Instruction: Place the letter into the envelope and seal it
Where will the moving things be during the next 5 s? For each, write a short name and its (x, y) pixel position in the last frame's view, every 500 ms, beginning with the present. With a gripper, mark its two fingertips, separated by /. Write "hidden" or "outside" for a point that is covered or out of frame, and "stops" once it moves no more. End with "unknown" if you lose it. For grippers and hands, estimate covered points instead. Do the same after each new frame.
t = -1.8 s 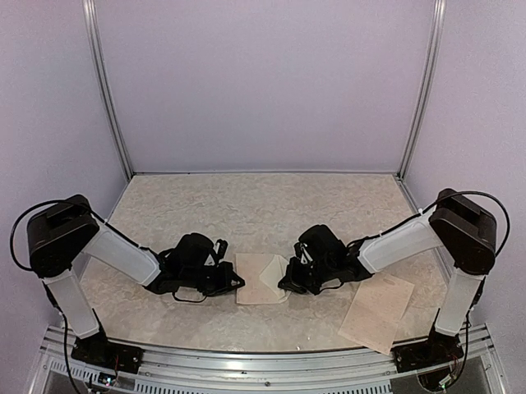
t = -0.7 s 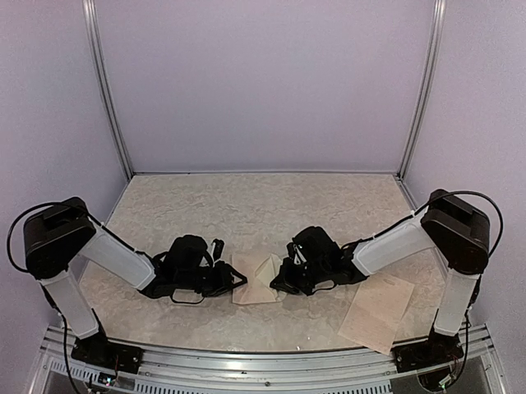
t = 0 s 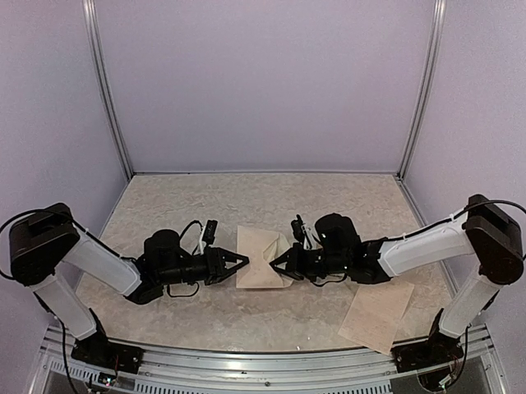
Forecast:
pink envelope: (263, 258) (255, 246) (253, 236) (252, 236) (252, 237) (252, 240) (250, 249) (253, 271) (254, 282) stops
left gripper: (249, 259)/(248, 262) (252, 255)/(251, 258) (255, 253)/(254, 255) (253, 253)/(253, 255) (254, 255)/(253, 258) (255, 257)/(254, 259) (251, 263)/(250, 266) (255, 281)/(253, 284) (248, 277)/(239, 277) (236, 263)/(224, 262) (235, 258)/(224, 258)
right gripper: (270, 263)/(271, 265) (264, 255)/(265, 256) (260, 247)/(261, 249) (258, 247)/(260, 249) (259, 245)/(260, 247) (257, 244)/(259, 246) (269, 240)/(282, 243) (339, 247)/(349, 251) (387, 263)/(396, 265) (392, 275)/(402, 275) (375, 287)/(386, 285)

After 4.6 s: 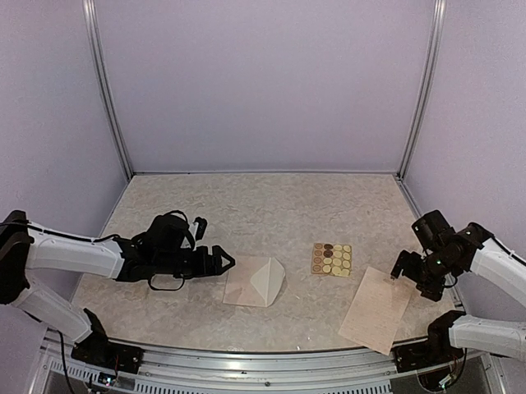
creased paper letter: (377, 310) (369, 310) (345, 312) (332, 313) (331, 314) (332, 314) (313, 269) (287, 208) (283, 198) (287, 203) (294, 207)
left gripper: (235, 262)/(224, 261) (236, 258)/(224, 258) (239, 260)/(226, 260) (259, 267)/(246, 266) (289, 277)/(277, 277) (301, 286)/(294, 287) (292, 252)/(289, 254) (267, 201)/(265, 204) (255, 195)/(253, 198) (254, 200)/(252, 203) (223, 185)/(215, 190)
right gripper: (392, 276)/(402, 276) (372, 287)/(383, 284) (347, 284)/(359, 282) (332, 283)/(345, 281) (333, 280)/(347, 278) (337, 269)/(352, 268) (337, 249)/(356, 254) (325, 233)/(339, 243) (308, 222)/(315, 233) (307, 218)/(309, 221) (317, 216)/(319, 218)

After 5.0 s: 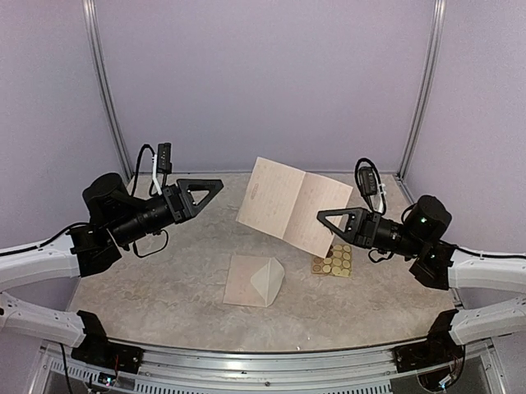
creased paper letter: (294, 207) (288, 213) (299, 223) (304, 229) (297, 228) (295, 226) (287, 242) (282, 269) (283, 283) (285, 280) (286, 275)
left gripper: (223, 184)/(214, 188) (231, 203)/(228, 213) (263, 220)/(261, 225) (285, 232)/(284, 235) (281, 231)/(280, 234) (279, 230)/(279, 232) (261, 234)/(253, 237) (242, 252)/(231, 252) (237, 267)/(228, 266) (241, 267)/(231, 265) (242, 266)/(233, 264)
right gripper: (317, 215)/(319, 218) (320, 223)/(321, 226) (318, 226)/(319, 228) (318, 227)/(319, 228) (321, 227)/(322, 218) (312, 228)/(320, 217) (289, 241)/(296, 239) (279, 266)/(281, 268) (281, 282)/(282, 283) (283, 277)/(285, 279) (285, 271)/(287, 273)

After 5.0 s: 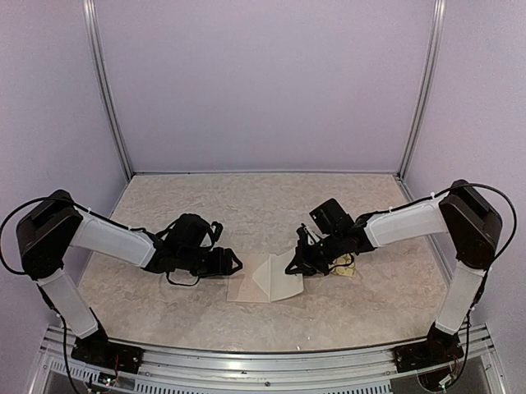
creased paper letter: (286, 275) (287, 275) (285, 276) (284, 275) (280, 275) (273, 275) (279, 276) (279, 277) (279, 277) (275, 277) (268, 277)
left gripper: (242, 266)/(233, 264) (243, 268)/(233, 266) (245, 268)/(235, 267) (249, 269)/(238, 267) (252, 271)/(240, 268) (252, 271)/(241, 268) (245, 273)/(234, 271) (246, 276)/(235, 273) (248, 275)/(238, 273) (250, 276)/(238, 273) (253, 277)/(241, 275)
right gripper: (285, 271)/(287, 273) (287, 270)/(288, 272) (285, 272)/(287, 274) (282, 271)/(284, 272) (280, 271)/(281, 273) (272, 274)/(274, 276) (276, 268)/(290, 266) (281, 274)/(295, 271) (282, 278)/(295, 276) (278, 277)/(290, 275) (270, 278)/(282, 276)

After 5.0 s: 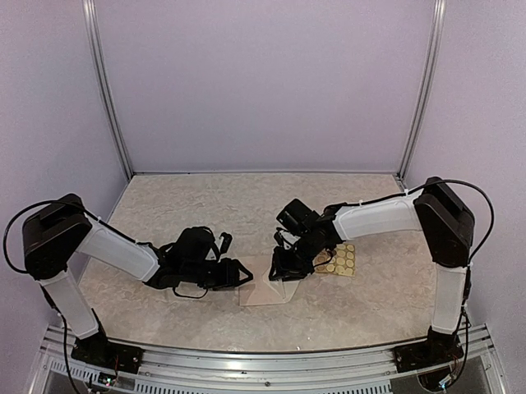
sheet of round seal stickers: (335, 259) (335, 259) (335, 259) (335, 259) (335, 259) (335, 259) (335, 259) (328, 263) (322, 269) (322, 269) (323, 265)
left gripper: (253, 277)/(242, 275) (252, 278)/(241, 276) (248, 278)/(238, 275) (248, 278)/(237, 276) (252, 278)/(241, 276) (257, 270)/(245, 268) (281, 255)/(268, 255) (299, 253)/(286, 253) (305, 256)/(292, 256) (312, 261)/(300, 259) (315, 263)/(303, 262)
right gripper: (270, 278)/(282, 276) (267, 272)/(281, 270) (301, 261)/(313, 258) (289, 267)/(301, 265) (271, 276)/(282, 273) (281, 258)/(294, 256) (309, 253)/(321, 252) (315, 264)/(328, 263) (313, 258)/(327, 257) (323, 254)/(336, 254) (321, 257)/(335, 258)

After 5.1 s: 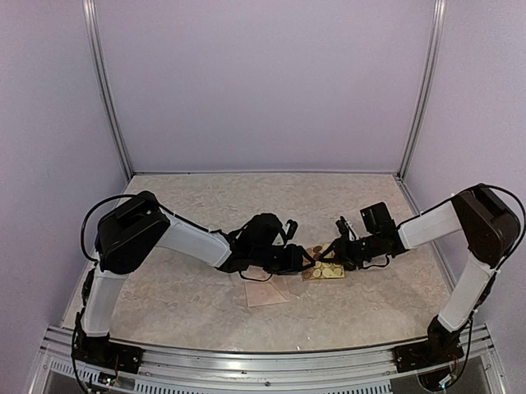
sheet of round seal stickers: (323, 263) (323, 253) (316, 224) (302, 225) (300, 226) (299, 227) (300, 228) (304, 232) stops
left gripper: (316, 263)/(303, 262) (309, 248)/(297, 248) (296, 214)/(282, 218) (290, 222)/(286, 224) (289, 224)/(287, 226) (288, 225)/(287, 227) (290, 226)/(288, 228) (296, 232)/(294, 234) (297, 233)/(296, 236) (297, 233)/(295, 236) (282, 221)/(271, 223)
right gripper: (318, 259)/(333, 261) (320, 252)/(325, 253) (313, 222)/(316, 223) (300, 222)/(302, 225) (298, 220)/(299, 222) (299, 219)/(301, 222) (300, 221)/(302, 223) (300, 227)/(302, 230) (299, 229)/(301, 231) (301, 228)/(302, 231) (305, 225)/(306, 228)

